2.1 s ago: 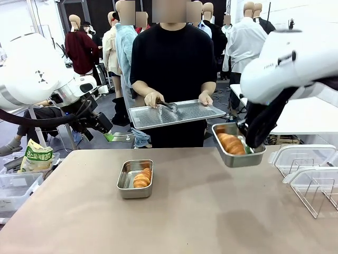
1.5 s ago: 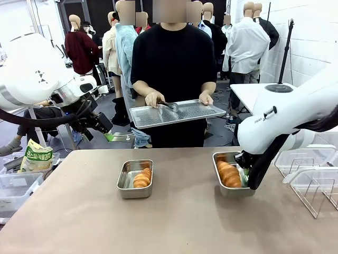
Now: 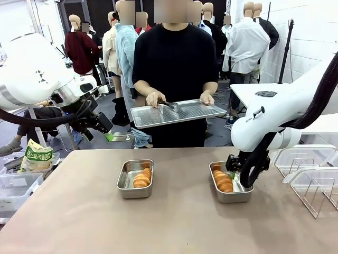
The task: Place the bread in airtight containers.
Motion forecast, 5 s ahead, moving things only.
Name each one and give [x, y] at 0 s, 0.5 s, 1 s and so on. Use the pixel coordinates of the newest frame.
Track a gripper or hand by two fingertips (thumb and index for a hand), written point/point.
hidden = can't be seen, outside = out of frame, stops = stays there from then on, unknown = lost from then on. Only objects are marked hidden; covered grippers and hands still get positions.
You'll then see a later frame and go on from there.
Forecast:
metal baking tray: [177, 113] [177, 113] [177, 113] [178, 112] [179, 111] [189, 109] [217, 105] [267, 107] [282, 111] stops
metal tongs: [167, 104] [167, 104] [166, 104] [167, 104] [168, 103] [177, 102] [205, 99] hidden hidden [273, 111] [273, 111]
hand on the left: [165, 101]/[157, 107] [165, 101]/[157, 107] [165, 101]/[157, 107] [165, 101]/[157, 107] [166, 99]/[158, 106] [173, 99]/[167, 105] [196, 97]/[193, 104] [248, 102]/[245, 109] [258, 106]/[256, 111] [253, 105]/[250, 112] [183, 114]/[178, 123]
hand on the right: [206, 103]/[209, 106] [206, 103]/[209, 106] [206, 103]/[209, 106] [207, 102]/[209, 106] [208, 101]/[210, 104] [213, 99]/[215, 102] [226, 93]/[227, 97] [252, 92]/[254, 95] [260, 96]/[263, 99] [258, 96]/[263, 93] [207, 115]/[209, 119]
robot's right gripper: [257, 177]/[234, 177] [257, 178]/[234, 178] [257, 177]/[234, 177] [257, 162]/[233, 162] [267, 129]/[241, 128] [270, 133]/[244, 133] [270, 132]/[244, 131] [270, 132]/[244, 131] [270, 132]/[244, 131] [271, 130]/[245, 130] [300, 116]/[287, 126]

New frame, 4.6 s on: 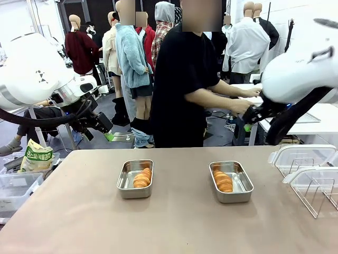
hand on the left: [252, 104]/[248, 112] [166, 116]/[160, 126] [156, 142]/[152, 147] [150, 147]/[146, 150] [141, 147]/[137, 150] [139, 147]/[135, 150] [138, 148]/[134, 150] [140, 147]/[136, 150] [145, 147]/[141, 150] stops
hand on the right: [257, 95]/[263, 91] [194, 120]/[196, 125] [209, 143]/[213, 147] [212, 144]/[215, 146] [207, 143]/[210, 146] [204, 143]/[207, 146] [202, 142]/[205, 145] [205, 141]/[208, 142] [208, 143]/[211, 146] [212, 144]/[215, 146] [212, 143]/[215, 146]
robot's right gripper: [274, 126]/[249, 128] [304, 120]/[296, 131] [327, 127]/[337, 147] outside outside outside outside outside outside [337, 156]/outside [330, 163]/outside

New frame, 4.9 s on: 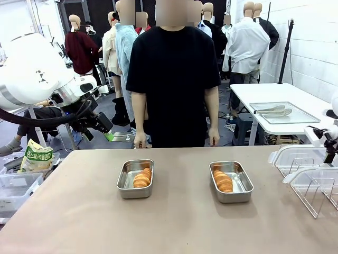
clear plastic lid: [318, 179] [318, 179] [318, 178] [319, 177] [323, 175] [332, 157] [304, 128] [276, 99] [257, 83] [252, 85] [247, 87]
robot's right gripper: [332, 162]/outside [324, 167]/outside [326, 170]/[334, 181] [327, 171]/[332, 178] [332, 168]/[337, 175] outside outside [295, 84]/[301, 92] [260, 74]/[265, 82] [251, 84]/[256, 91] [251, 79]/[256, 86]

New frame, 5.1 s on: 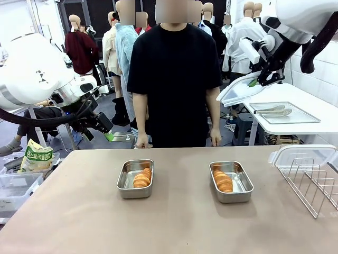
clear plastic lid: [246, 88] [246, 88] [246, 88] [247, 88] [246, 87] [244, 87] [241, 88] [238, 89] [233, 93] [226, 105] [228, 130]
hand on the left: [146, 148]/[142, 151] [186, 104]/[185, 116] [215, 89]/[218, 100] [223, 90]/[227, 98] [222, 89]/[227, 98] [220, 90]/[225, 98] [218, 91]/[223, 98] [215, 92]/[220, 99] [209, 96]/[214, 102] [204, 108]/[207, 115] [207, 130]/[207, 141]
hand on the right: [213, 144]/[217, 147] [248, 103]/[248, 114] [264, 84]/[260, 98] [264, 82]/[258, 95] [263, 81]/[257, 95] [261, 80]/[254, 95] [258, 80]/[252, 96] [255, 79]/[248, 97] [249, 82]/[241, 99] [242, 92]/[236, 107] [241, 118]/[243, 128]
robot's right gripper: [251, 79]/[256, 86] [251, 79]/[256, 86] [251, 79]/[256, 86] [251, 79]/[256, 86] [250, 78]/[255, 86] [250, 78]/[255, 85] [249, 76]/[255, 85] [247, 69]/[261, 88] [243, 73]/[261, 93] [247, 68]/[264, 89] [247, 68]/[264, 89]

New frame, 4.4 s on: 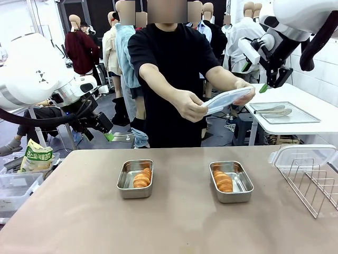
clear plastic lid: [226, 100] [227, 125] [229, 150] [232, 172] [232, 177] stops
hand on the left: [203, 103]/[208, 110] [207, 126]/[207, 135] [210, 148]/[206, 161] [214, 171]/[209, 185] [215, 175]/[211, 186] [215, 175]/[212, 186] [236, 180]/[236, 196] [244, 180]/[241, 199] [179, 141]/[173, 153] [148, 140]/[143, 146] [139, 146]/[134, 149]
hand on the right: [242, 87]/[234, 103] [241, 113]/[242, 124] [240, 139]/[249, 144] [241, 159]/[250, 164] [242, 168]/[251, 174] [242, 170]/[251, 176] [227, 160]/[236, 167] [227, 158]/[232, 165] [215, 138]/[222, 140] [206, 136]/[211, 139] [202, 140]/[204, 143]
robot's right gripper: [248, 68]/[264, 89] [247, 68]/[264, 89] [247, 68]/[264, 89] [247, 68]/[264, 89] [253, 67]/[270, 88] [321, 84]/outside [322, 121]/outside [322, 130]/outside stops

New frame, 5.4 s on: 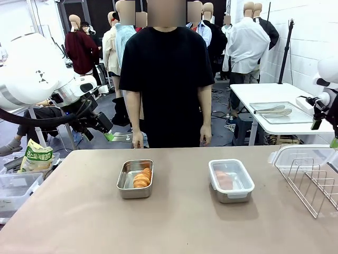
clear plastic lid: [305, 157] [305, 157] [305, 157] [303, 156] [303, 155] [304, 151] [308, 135] [298, 115] [265, 90] [239, 77] [231, 79]
robot's right gripper: [319, 128]/[337, 146] [305, 135]/[321, 151] [303, 144]/[317, 159] [304, 151]/[314, 161] [304, 152]/[312, 160] [305, 147]/[313, 155] [319, 129]/[327, 137] [311, 109]/[321, 118] [266, 73]/[276, 84] [239, 65]/[248, 77] [235, 68]/[243, 80]

